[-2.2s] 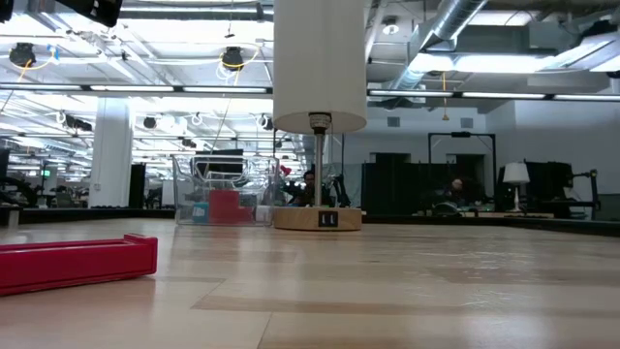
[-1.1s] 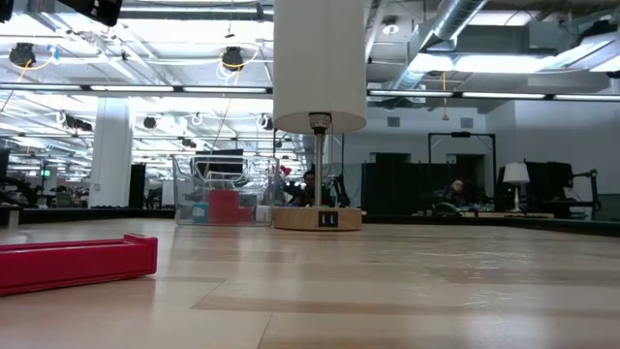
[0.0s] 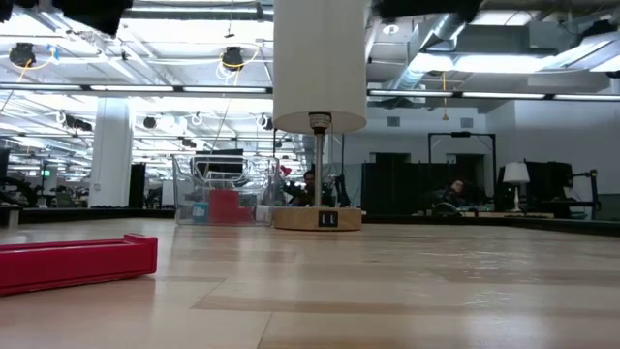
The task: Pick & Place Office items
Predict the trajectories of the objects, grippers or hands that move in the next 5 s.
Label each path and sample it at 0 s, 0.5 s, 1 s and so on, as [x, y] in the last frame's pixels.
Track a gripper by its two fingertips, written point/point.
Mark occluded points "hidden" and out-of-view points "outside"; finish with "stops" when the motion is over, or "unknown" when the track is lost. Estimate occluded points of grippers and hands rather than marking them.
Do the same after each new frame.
red stapler: [70, 265] [70, 265] [70, 265] [67, 267] [66, 268] [64, 266] [91, 245] [158, 197] [257, 18] hidden hidden
robot's left gripper: outside [97, 112]/[54, 85] [34, 170]/outside [81, 253]/[12, 240] [57, 272]/outside [20, 294]/outside [54, 288]/outside [130, 204]/[97, 214] [232, 40]/[216, 30] outside outside
robot's right gripper: outside/[377, 14] outside/[366, 28] [376, 2]/[382, 30] [375, 12]/[379, 33] [376, 9]/[381, 33] [380, 4]/[384, 31] [379, 3]/[384, 31] outside/[374, 8] outside outside outside

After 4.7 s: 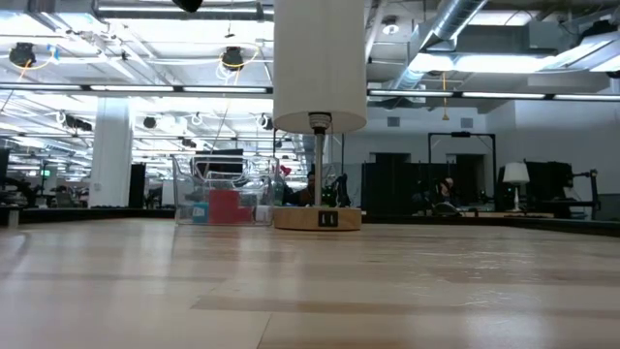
red stapler: hidden hidden hidden hidden hidden hidden hidden [480, 5] [613, 155] hidden hidden
robot's left gripper: outside outside outside outside outside outside outside [169, 81]/[144, 70] [159, 113]/[138, 95] [161, 103]/[138, 84] [158, 102]/[132, 82]

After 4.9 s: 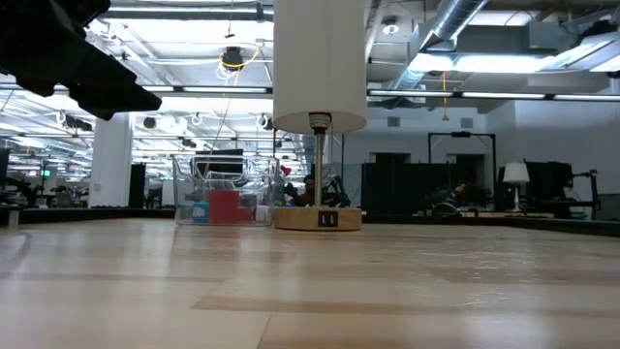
robot's left gripper: [158, 101]/[132, 82] [158, 101]/[132, 83] [159, 101]/[133, 84] [166, 87]/[139, 70] [225, 54]/[205, 33] [181, 68]/[160, 50] [155, 74]/[133, 59] [161, 89]/[141, 71] [167, 107]/[153, 92] [168, 115]/[153, 101] [168, 120]/[154, 107]
robot's right gripper: outside outside outside outside [541, 10]/[539, 11] outside/[515, 6] outside outside/[548, 17] [507, 11]/[495, 30] outside/[359, 12] [495, 44]/[474, 52]

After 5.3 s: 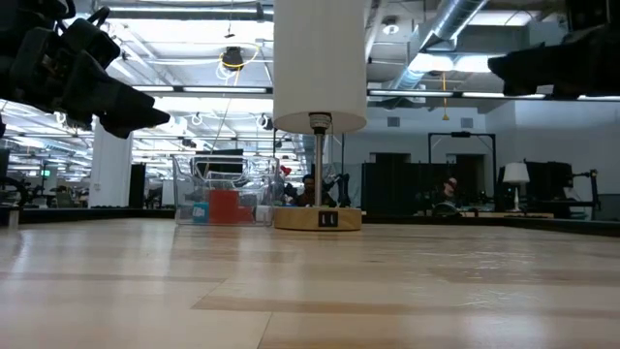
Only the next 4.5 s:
robot's right gripper: [500, 60]/[483, 64] [497, 73]/[485, 81] [489, 79]/[480, 85] stops

